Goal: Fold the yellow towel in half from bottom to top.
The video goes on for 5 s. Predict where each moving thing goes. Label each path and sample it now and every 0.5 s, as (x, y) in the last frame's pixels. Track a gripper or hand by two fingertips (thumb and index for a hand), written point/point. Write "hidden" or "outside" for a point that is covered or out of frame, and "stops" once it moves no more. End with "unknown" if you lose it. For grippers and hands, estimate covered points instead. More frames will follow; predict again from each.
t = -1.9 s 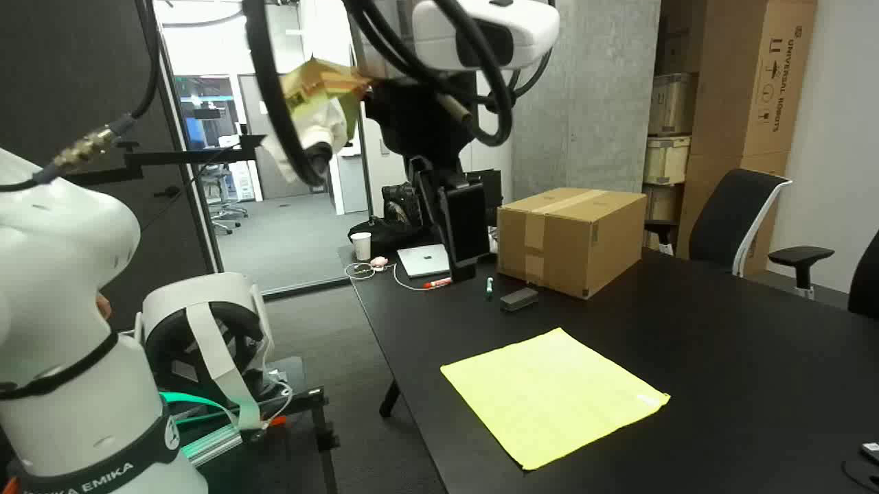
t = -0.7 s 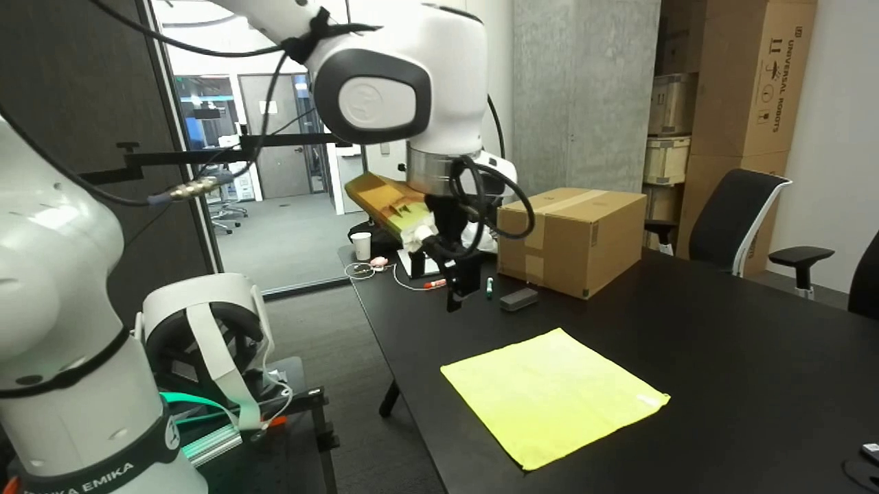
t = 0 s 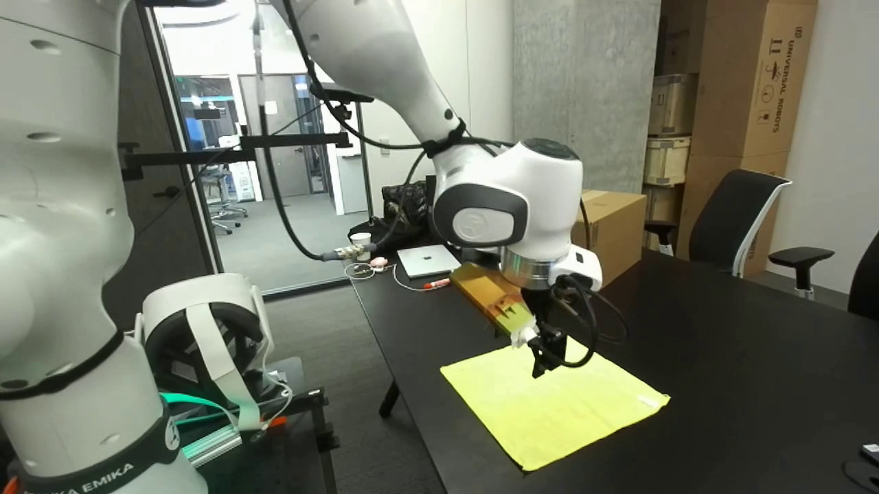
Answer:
gripper: (538, 374)/(502, 340) (541, 433)/(516, 389) (529, 463)/(520, 416) (520, 473)/(520, 427) (514, 483)/(517, 438) (517, 485)/(521, 441) (518, 484)/(521, 449) (517, 473)/(517, 465) (513, 476)/(513, 471) (515, 454)/(515, 449) (538, 403)/(537, 399)

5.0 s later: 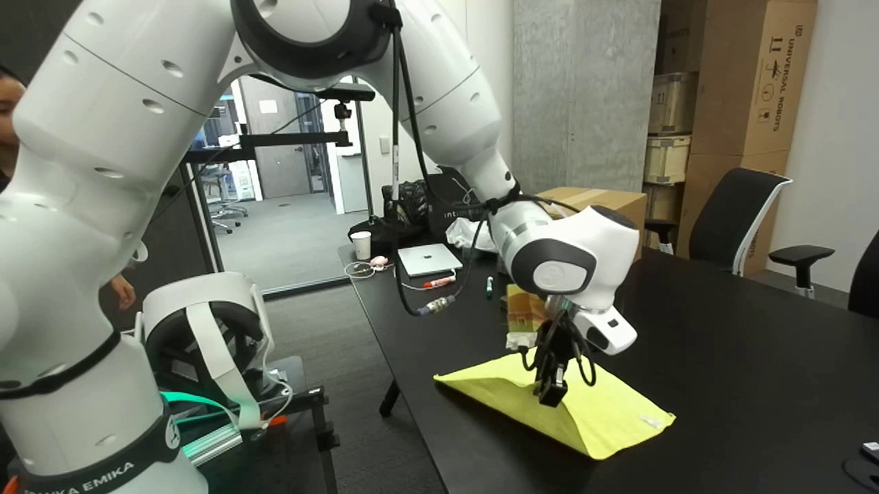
yellow towel: (560, 399) (569, 395) (580, 393) stops
human hand on the right: outside (161, 268)/(173, 276) (171, 273)/(182, 280) (178, 273)/(189, 278) outside outside outside outside outside outside outside
gripper: (538, 403)/(537, 399) (580, 388)/(578, 384) (618, 385)/(616, 381) (641, 394)/(636, 387) (659, 391)/(636, 366) (620, 374)/(586, 347) (570, 384)/(533, 360) (540, 396)/(505, 377) (520, 403)/(487, 385) (514, 395)/(481, 377) (529, 401)/(494, 382)

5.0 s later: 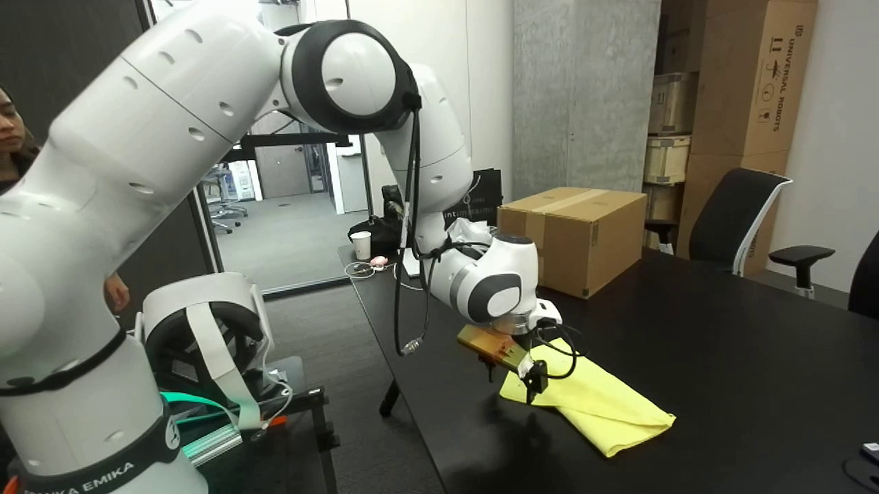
human hand on the right: outside outside outside outside outside outside (168, 228)/(176, 232) (179, 245)/(190, 247) (185, 242)/(195, 247) (195, 246)/(203, 251) outside
gripper: (529, 401)/(494, 382) (538, 400)/(503, 382) (543, 404)/(508, 386) (530, 399)/(514, 390) (520, 391)/(517, 390) (525, 381)/(521, 380) (547, 351)/(543, 349) (551, 345)/(546, 345) (559, 345)/(554, 345) (576, 333)/(563, 333) (597, 326)/(563, 327)

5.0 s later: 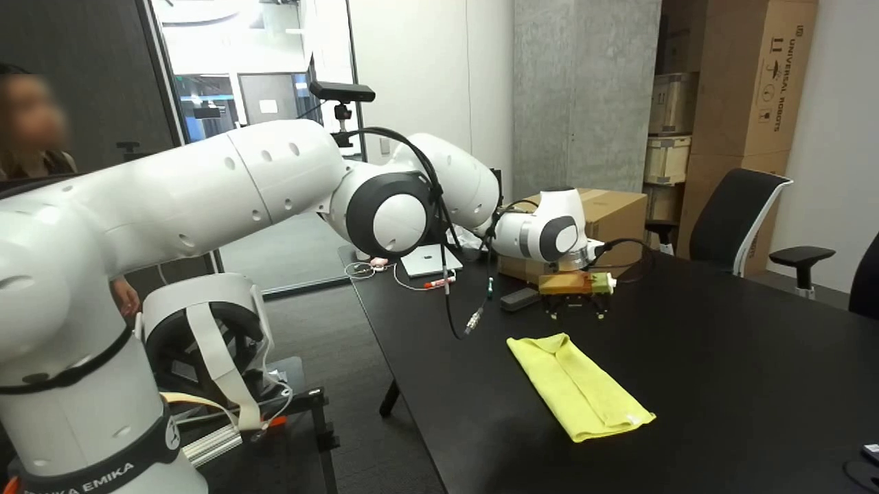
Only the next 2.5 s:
gripper: (597, 326)/(563, 327) (649, 326)/(603, 321) (647, 320)/(597, 305) (611, 305)/(566, 279) (546, 284)/(507, 251) (470, 244)/(435, 211)

